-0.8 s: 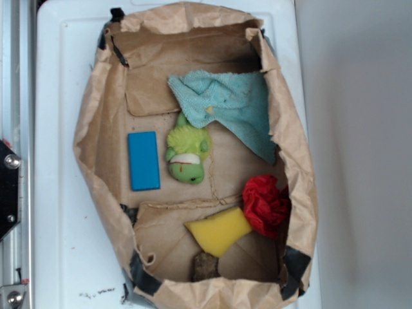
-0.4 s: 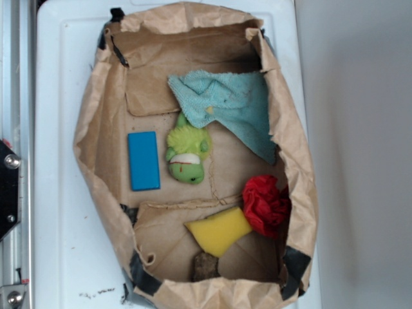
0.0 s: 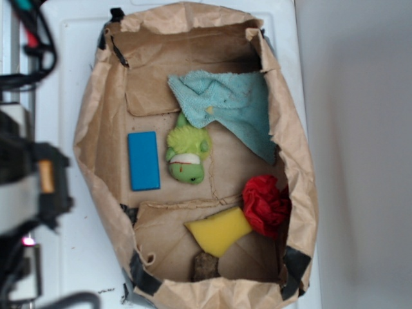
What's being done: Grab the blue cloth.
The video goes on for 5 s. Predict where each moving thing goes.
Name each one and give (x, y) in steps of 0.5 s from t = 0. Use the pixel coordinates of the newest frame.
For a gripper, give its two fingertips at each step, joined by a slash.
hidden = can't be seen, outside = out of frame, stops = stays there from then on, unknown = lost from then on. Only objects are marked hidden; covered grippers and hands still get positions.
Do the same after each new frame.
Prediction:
robot's right gripper: (53, 140)/(56, 243) (148, 99)/(166, 187) (189, 70)/(222, 139) (196, 69)/(230, 134) (197, 69)/(231, 134) (211, 64)/(234, 125) (229, 43)/(254, 101) (231, 42)/(253, 99) (228, 61)/(248, 115) (225, 79)/(236, 109) (225, 86)/(232, 102)

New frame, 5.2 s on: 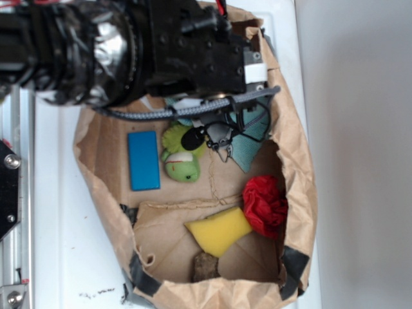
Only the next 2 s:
light blue cloth: (223, 115) (206, 117) (203, 123) (199, 129) (197, 133)
robot's right gripper: (221, 89)/(228, 104) (210, 90)/(217, 107) (200, 95)/(207, 114) (209, 117)/(213, 139) (217, 123)/(222, 146)

